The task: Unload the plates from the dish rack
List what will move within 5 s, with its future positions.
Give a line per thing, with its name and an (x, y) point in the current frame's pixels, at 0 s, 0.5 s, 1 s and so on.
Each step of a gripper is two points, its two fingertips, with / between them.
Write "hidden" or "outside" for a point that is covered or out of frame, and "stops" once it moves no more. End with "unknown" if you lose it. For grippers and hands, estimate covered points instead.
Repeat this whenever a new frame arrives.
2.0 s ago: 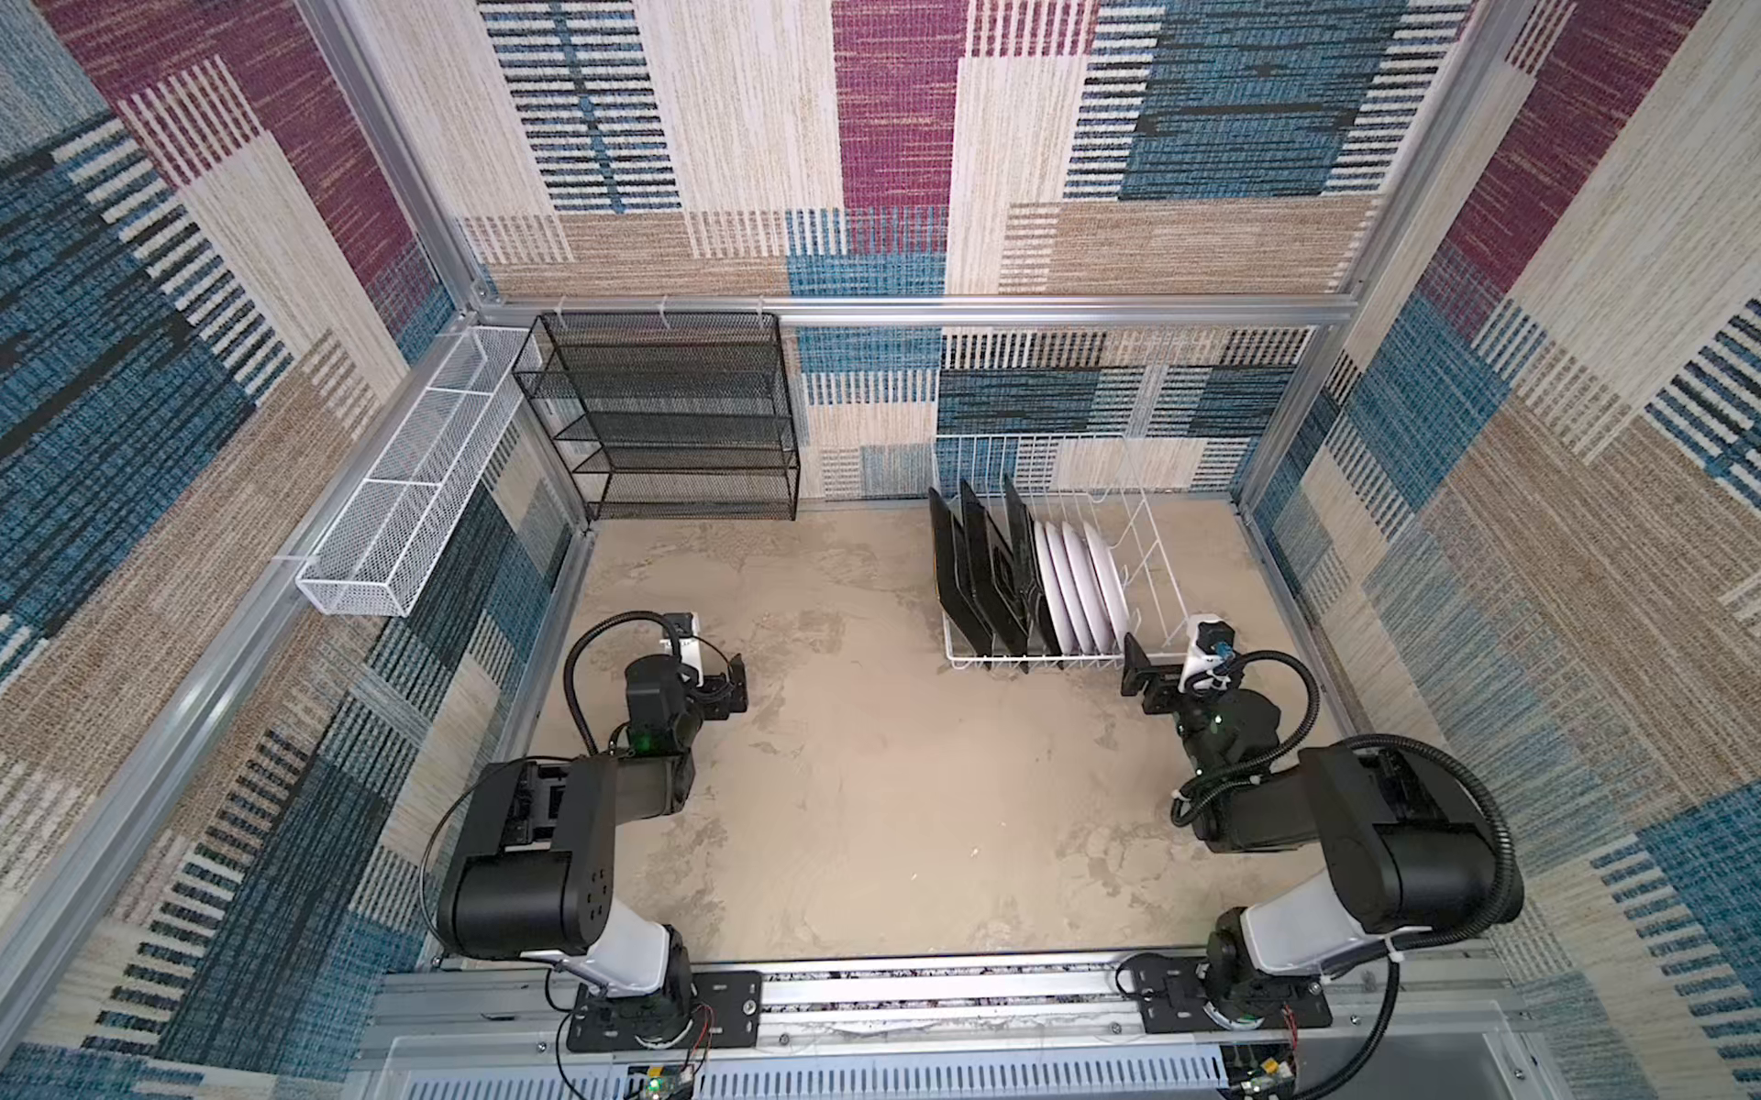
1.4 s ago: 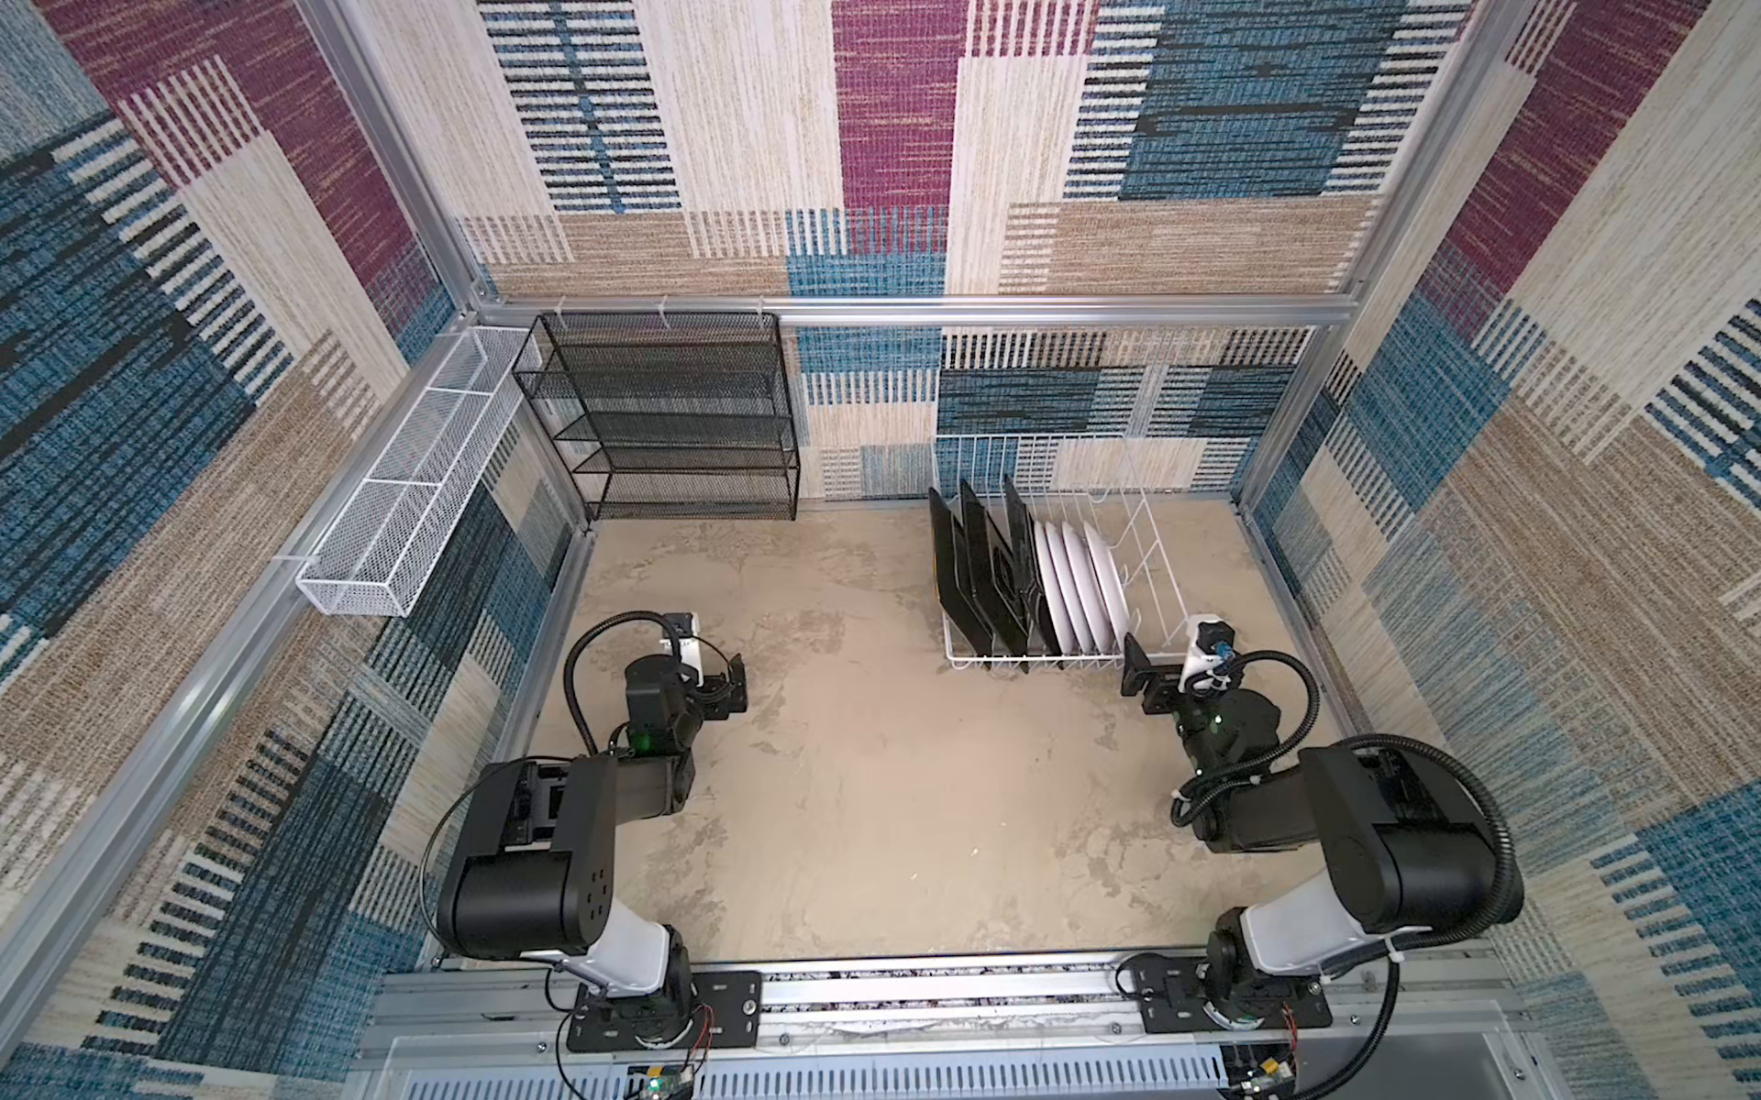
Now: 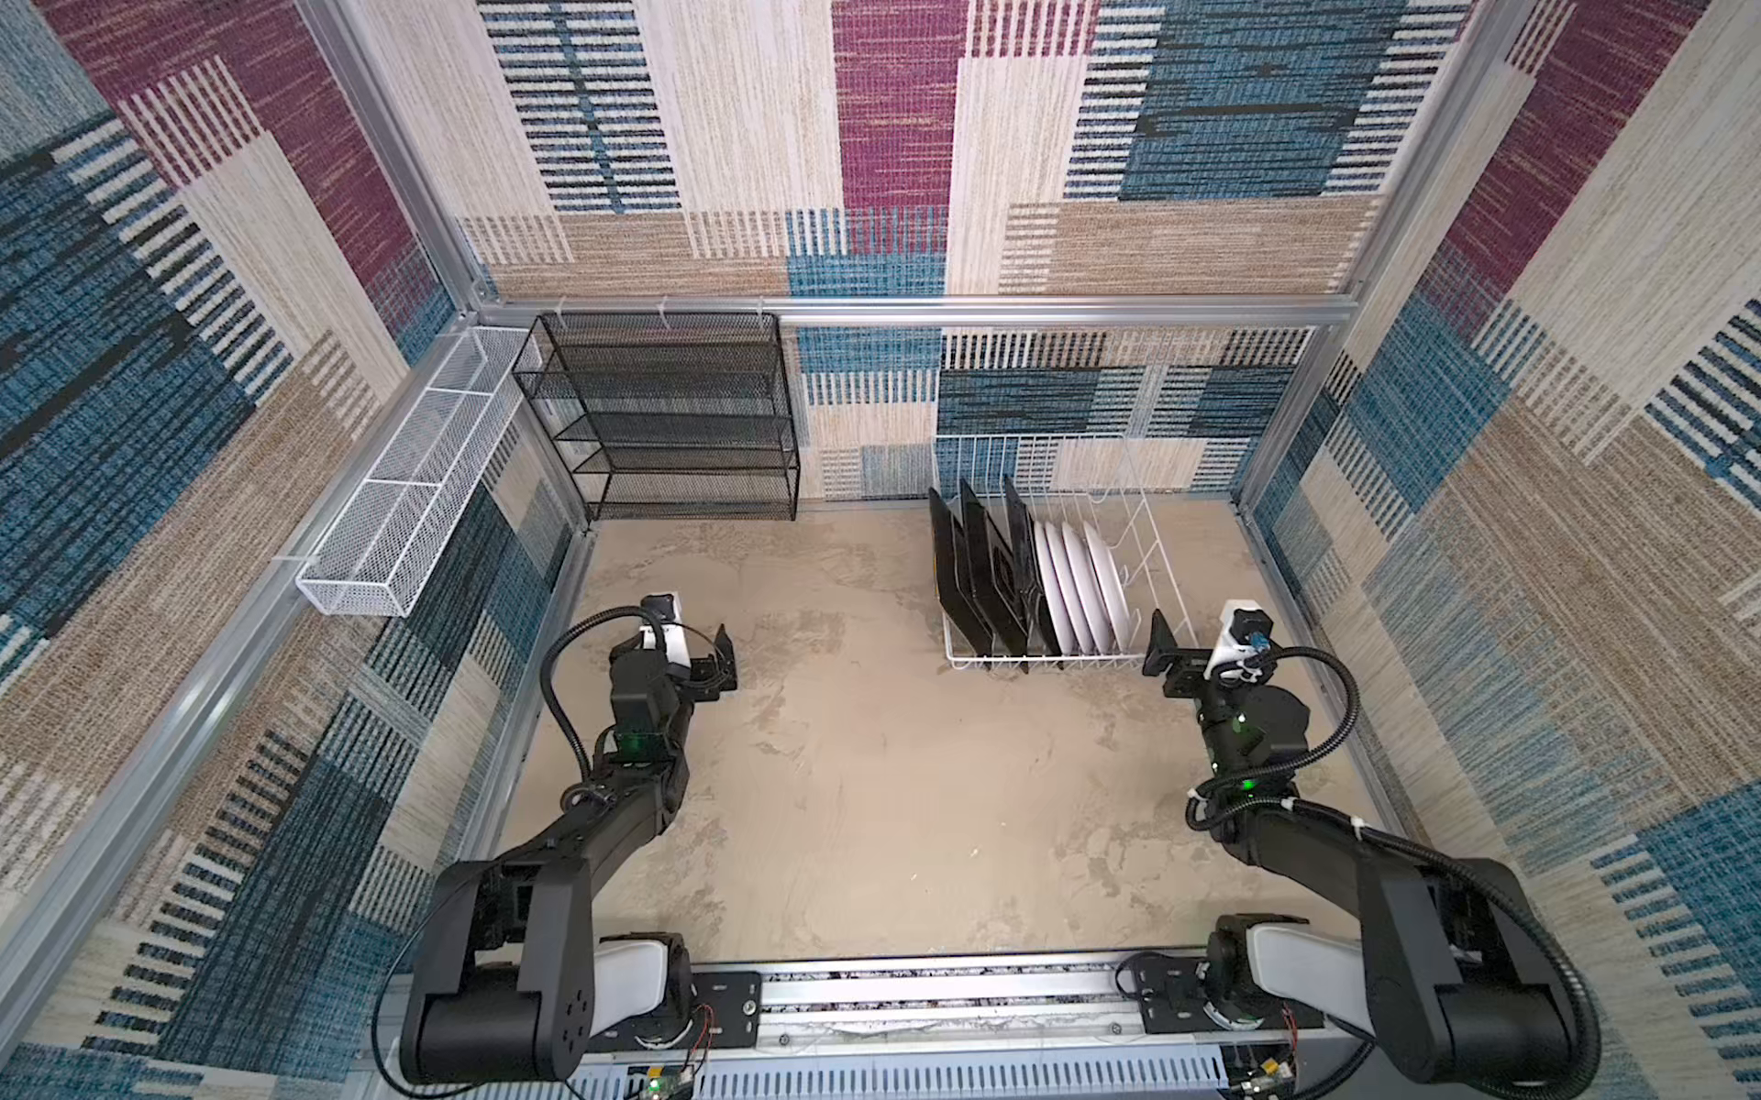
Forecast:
robot's left gripper: (647, 634)/(719, 629) (636, 574)/(711, 567) (701, 567)/(768, 563) (818, 572)/(870, 573) (883, 582)/(923, 576) (919, 585)/(951, 577) (938, 581)/(963, 573) (951, 580)/(958, 577) (950, 580)/(957, 577) (949, 577)/(955, 574) (941, 566)/(947, 564)
robot's right gripper: (1160, 612)/(1236, 616) (1182, 575)/(1260, 585) (1141, 547)/(1212, 546) (1112, 555)/(1173, 543) stops

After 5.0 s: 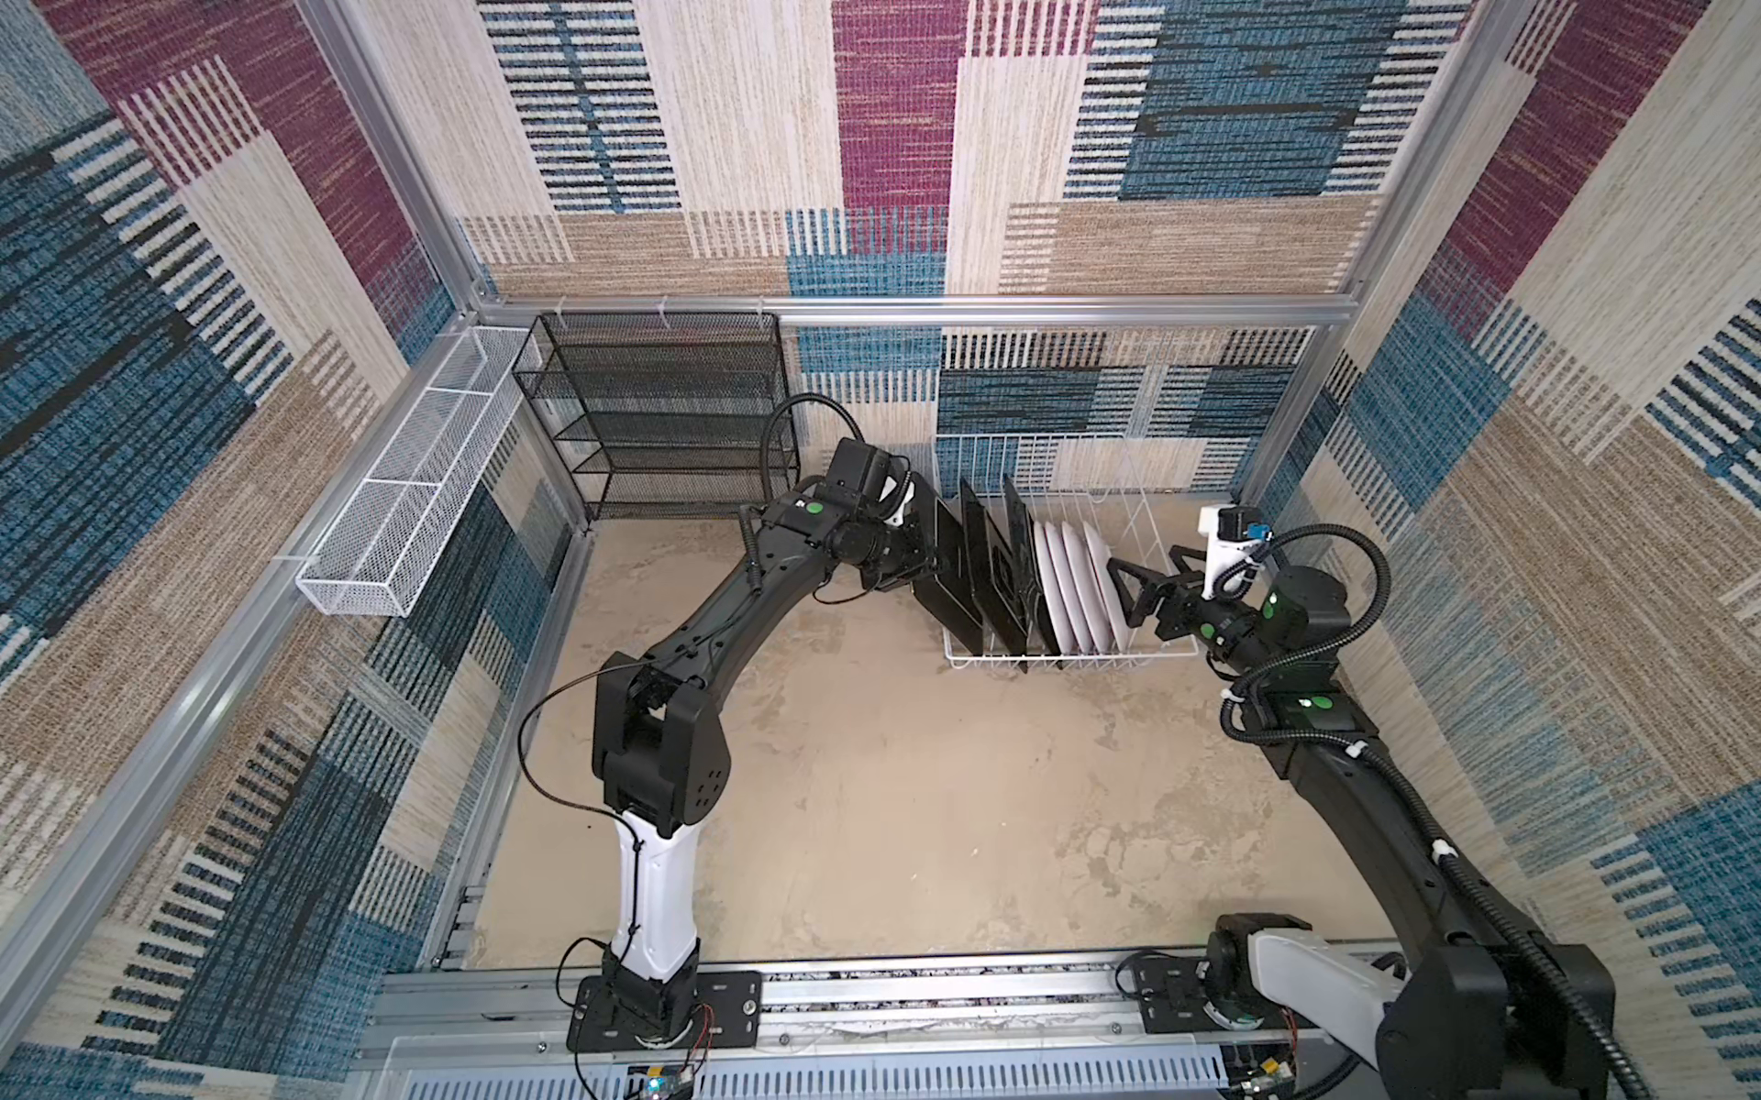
black square plate: (944, 564) (916, 536) (889, 509) (872, 512) (907, 521) (936, 531) (943, 533) (949, 539) (952, 536) (950, 511) (952, 495)
robot's left gripper: (941, 566)/(947, 564) (921, 549)/(928, 546) (890, 528)/(897, 528) (846, 553)/(853, 558) (872, 558)/(877, 566) (904, 576)/(907, 584) (910, 572)/(912, 579) (915, 572)/(916, 579) (917, 570)/(918, 577) (887, 549)/(912, 617) (868, 543)/(920, 614)
robot's right gripper: (1111, 562)/(1170, 551) (1111, 558)/(1170, 547) (1104, 533)/(1153, 520) (1096, 468)/(1124, 476) (1044, 463)/(1063, 479) (1009, 482)/(1027, 500) (991, 498)/(1005, 513) (983, 514)/(991, 523) (989, 519)/(991, 521) (986, 485)/(989, 490) (992, 467)/(994, 471)

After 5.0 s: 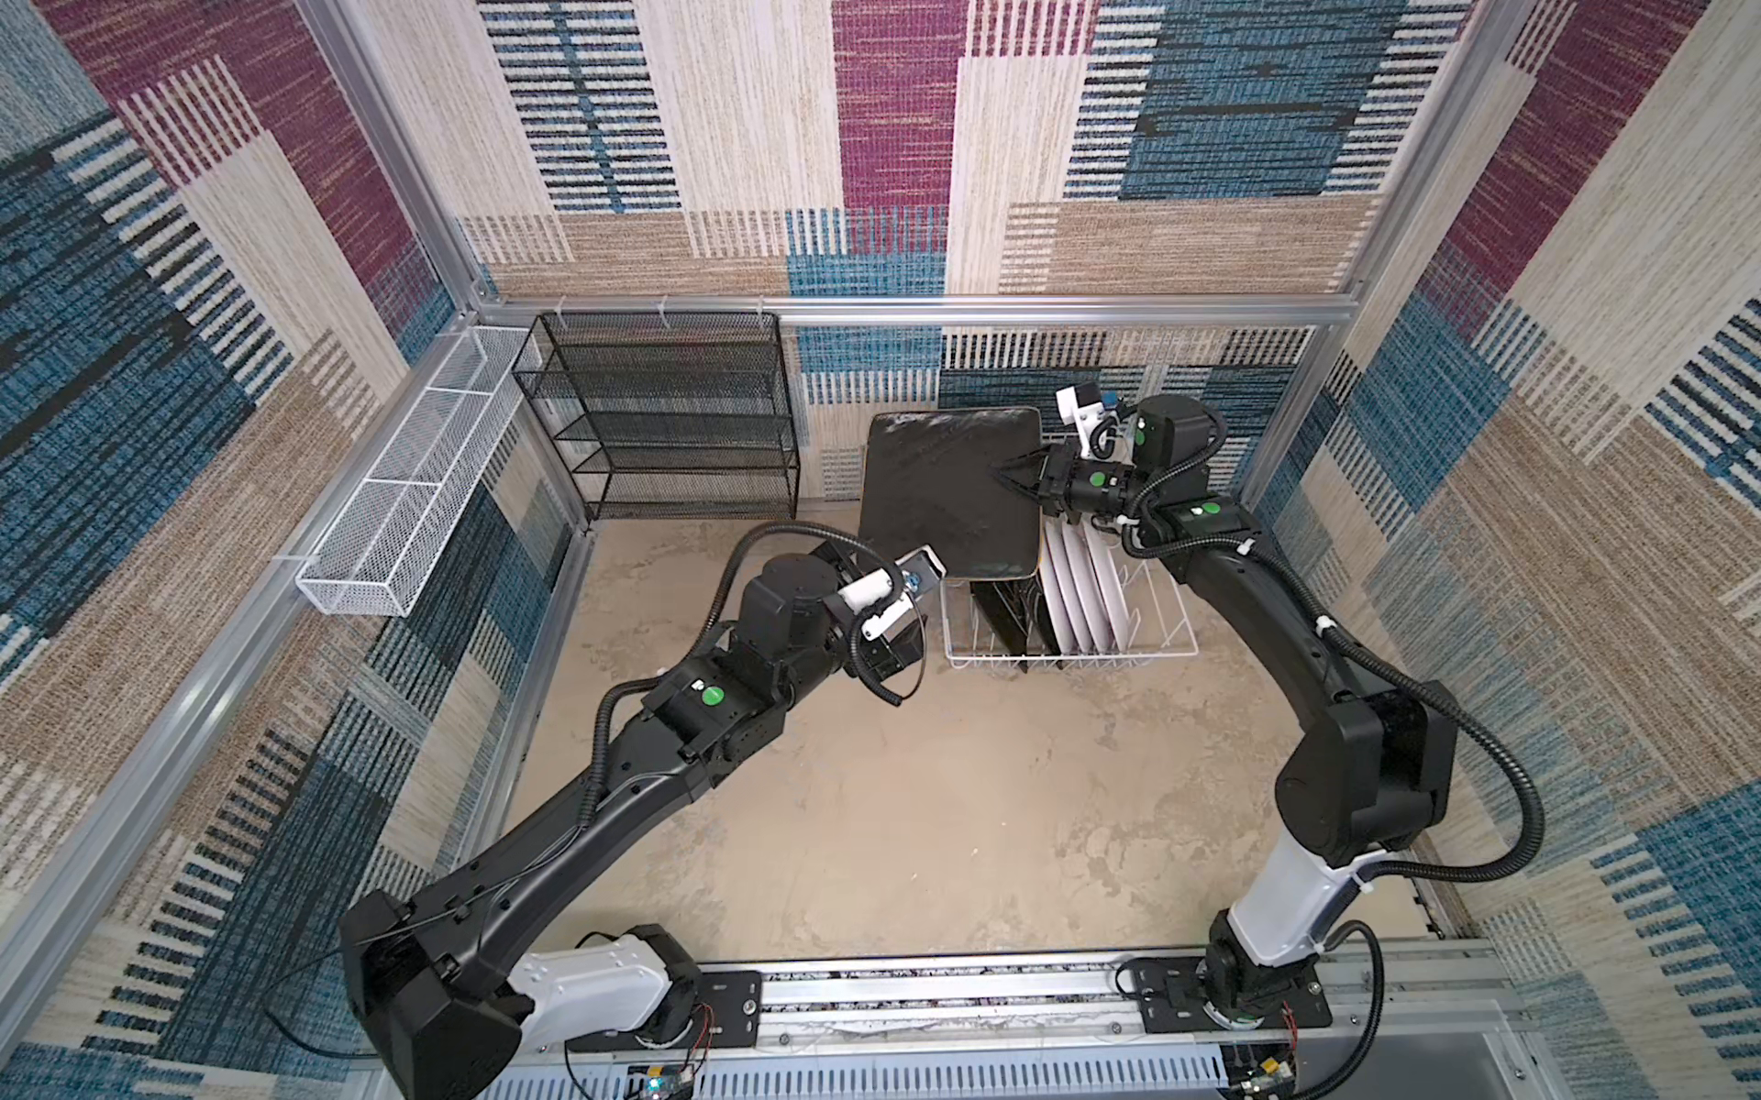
black square plate: (952, 495) (957, 504) (954, 511) (950, 517) (946, 522) (944, 522) (946, 522) (949, 528) (926, 526) (901, 523) (849, 542)
robot's left gripper: (868, 543)/(920, 614) (816, 499)/(883, 528) (832, 529)/(874, 522) (875, 528)/(892, 517) (891, 529)/(898, 520) (895, 530)/(897, 528) (894, 528)/(895, 527) (894, 533)/(895, 531) (891, 520)/(893, 518) (860, 515)/(862, 514) (789, 540)/(793, 538)
robot's right gripper: (992, 467)/(994, 471) (1000, 478)/(1004, 482) (994, 482)/(997, 485) (986, 487)/(988, 490) (981, 494)/(983, 496) (979, 494)/(981, 497) (979, 491)/(980, 495) (976, 482)/(984, 492) (989, 464)/(1018, 471) (1010, 511)/(1052, 490) (1006, 559)/(1046, 515)

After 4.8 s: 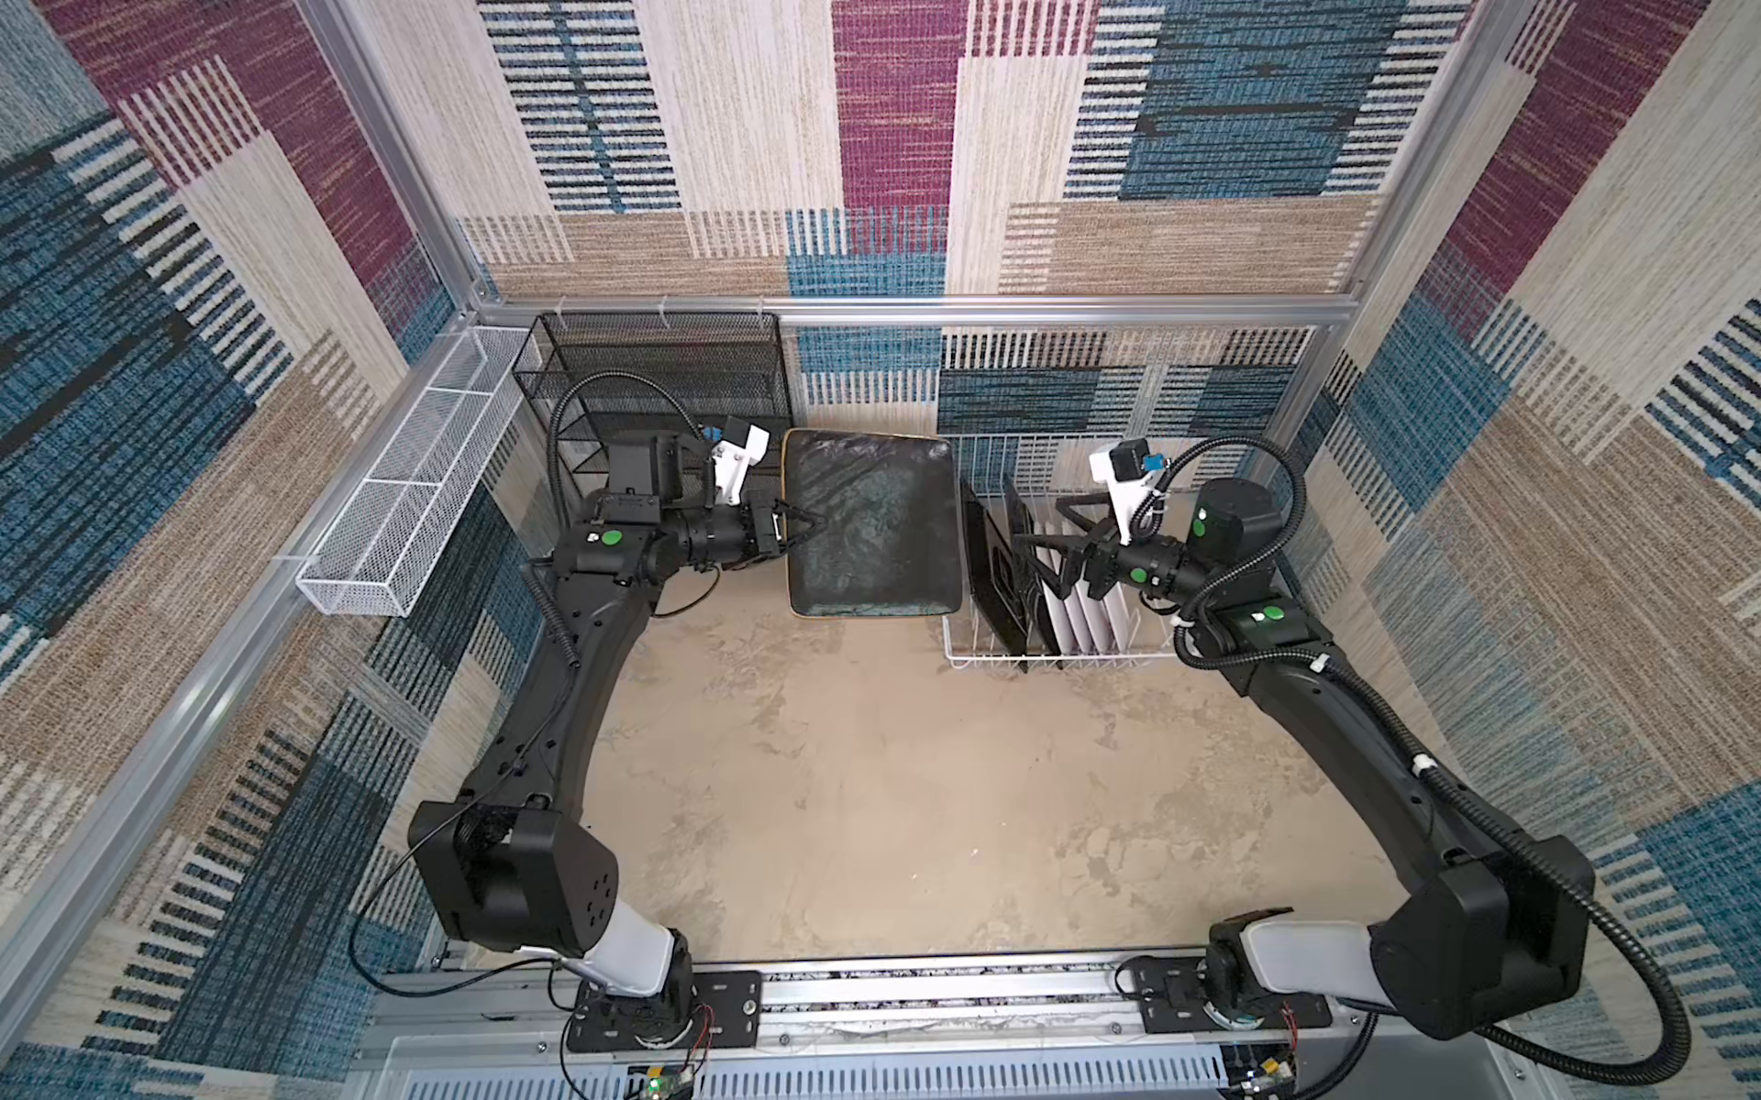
black square plate: (872, 522) (814, 572) (798, 613) (798, 635) (806, 643) stops
robot's left gripper: (819, 524)/(822, 523) (769, 568)/(772, 567) (759, 607)/(763, 605) (760, 626)/(763, 624) (767, 638)/(770, 636) (764, 640)/(767, 638) (750, 660)/(762, 651) (736, 660)/(759, 645) (709, 623)/(742, 608) (752, 560)/(790, 551) (850, 545)/(887, 538)
robot's right gripper: (1013, 540)/(1055, 505) (982, 575)/(1022, 523) (969, 585)/(1009, 533) (972, 588)/(1013, 537) (973, 589)/(1015, 539) (974, 591)/(1017, 542) (975, 592)/(1018, 543) (976, 589)/(1021, 541) (979, 583)/(1027, 538) (985, 574)/(1040, 538) (1001, 572)/(1061, 545)

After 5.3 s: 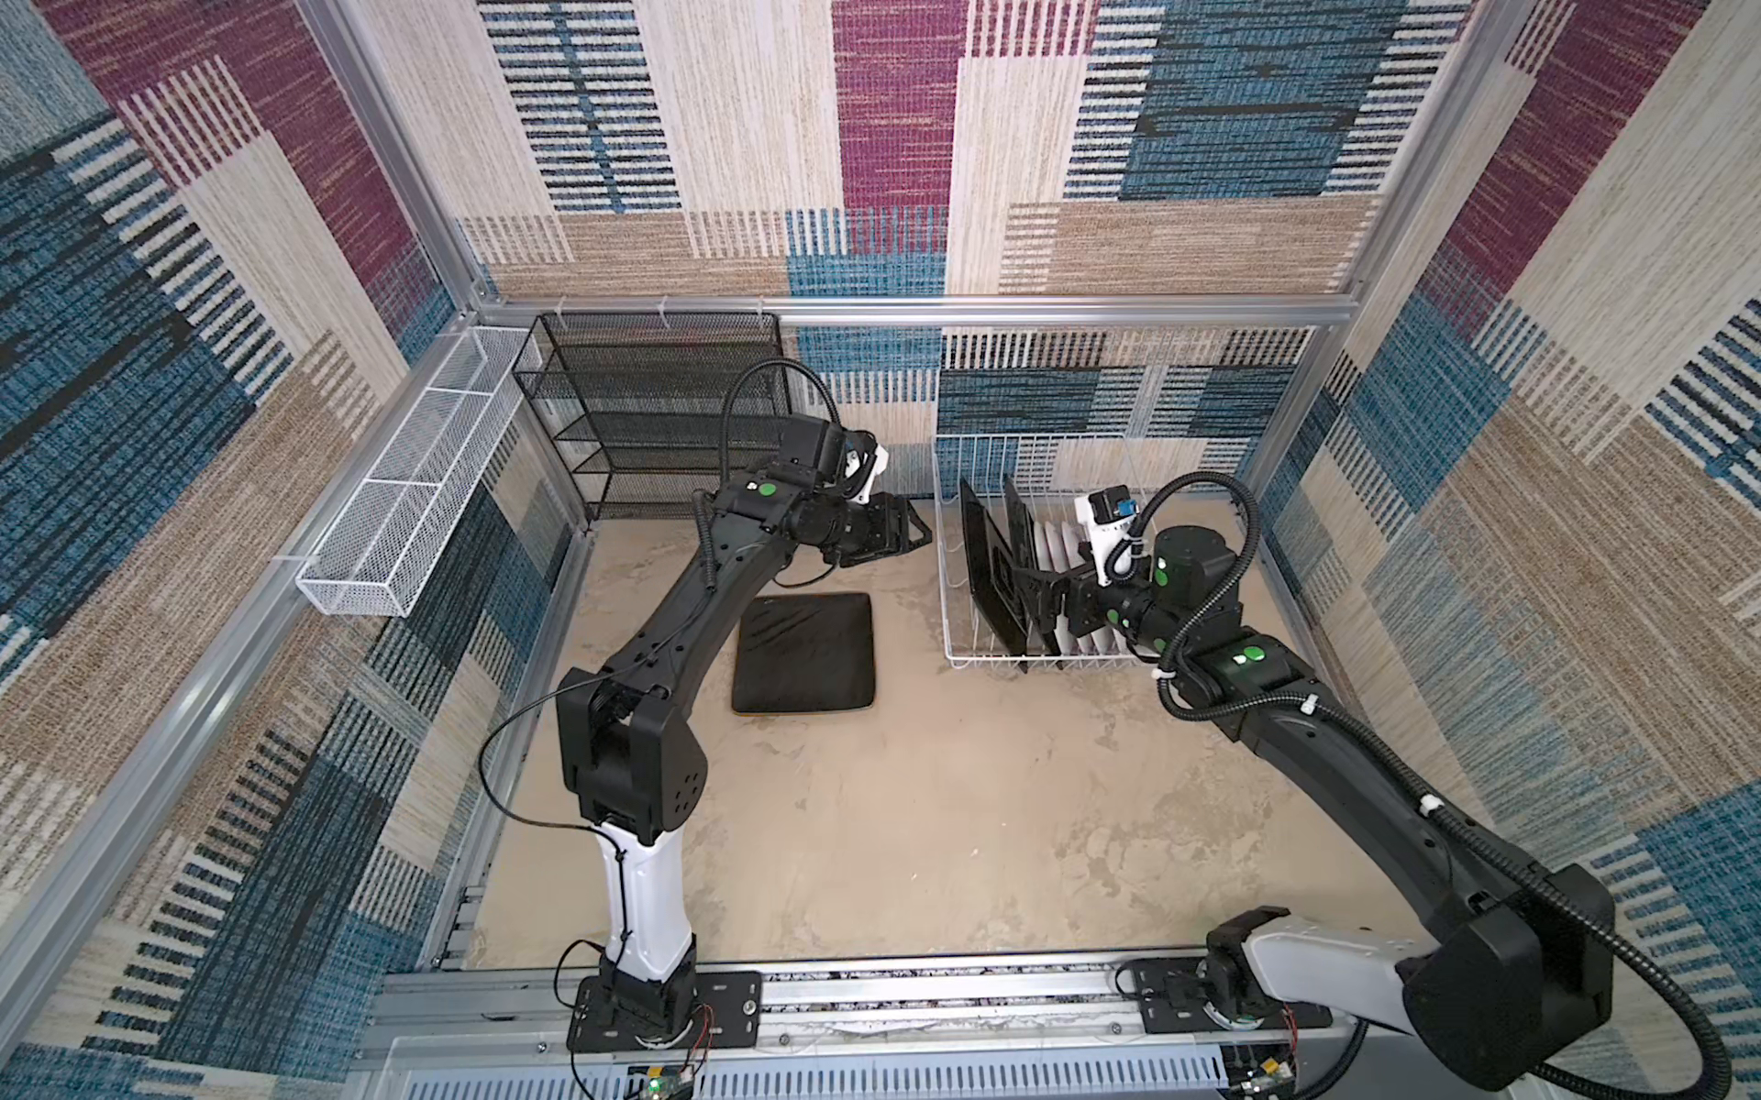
floral square plate: (993, 569) (993, 569) (993, 569) (995, 569) (993, 569) (991, 566) (988, 564) (981, 560) (974, 551) (960, 535) (930, 513)
robot's left gripper: (895, 547)/(932, 538) (946, 557)/(981, 548) (972, 572)/(1001, 565) (985, 575)/(1008, 569) (993, 574)/(1001, 571) (992, 568)/(999, 565) (990, 564)/(997, 562) (983, 558)/(991, 556) (973, 544)/(980, 541) (955, 534)/(963, 531) (929, 522)/(936, 520)
robot's right gripper: (1016, 573)/(1079, 549) (1049, 576)/(1113, 558) (1068, 573)/(1133, 558) (1069, 570)/(1135, 557) (1069, 568)/(1135, 555) (1070, 564)/(1135, 552) (1068, 561)/(1133, 549) (1065, 555)/(1129, 543) (1062, 548)/(1124, 535) (1058, 543)/(1119, 529) (1046, 542)/(1102, 528)

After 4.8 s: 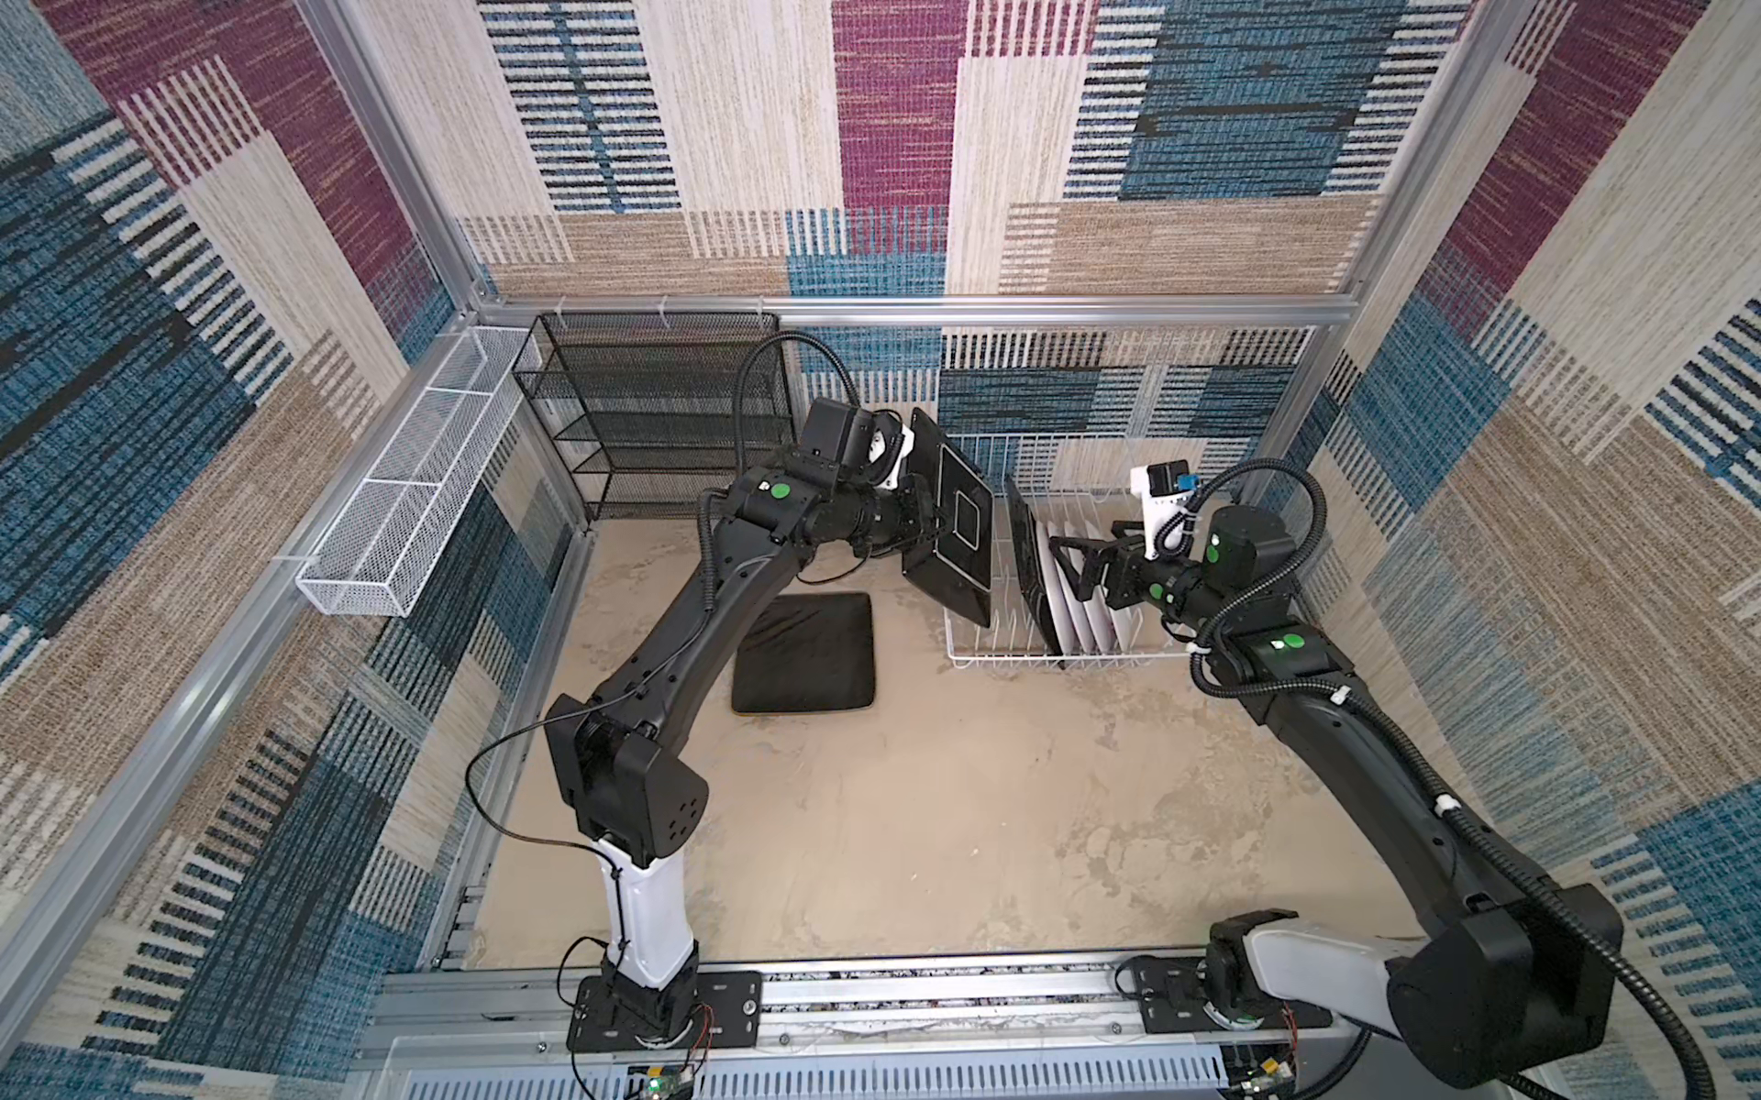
floral square plate: (947, 520) (905, 503) (878, 522) (889, 528) (910, 545) (916, 533) (916, 542) (916, 536) (909, 525) (917, 507) (937, 486)
robot's left gripper: (944, 526)/(952, 523) (902, 528)/(910, 530) (860, 556)/(868, 562) (856, 568)/(863, 576) (883, 584)/(886, 592) (891, 566)/(893, 574) (889, 571)/(890, 579) (888, 567)/(889, 575) (879, 560)/(882, 573) (858, 543)/(885, 592) (840, 553)/(883, 606)
robot's right gripper: (1053, 541)/(1112, 527) (1037, 541)/(1088, 530) (1025, 522)/(1070, 511) (1007, 499)/(1042, 500) (992, 502)/(1016, 511) (964, 521)/(985, 533) (964, 531)/(973, 539) (972, 534)/(973, 535) (965, 520)/(968, 525) (972, 496)/(974, 500) (996, 473)/(998, 477)

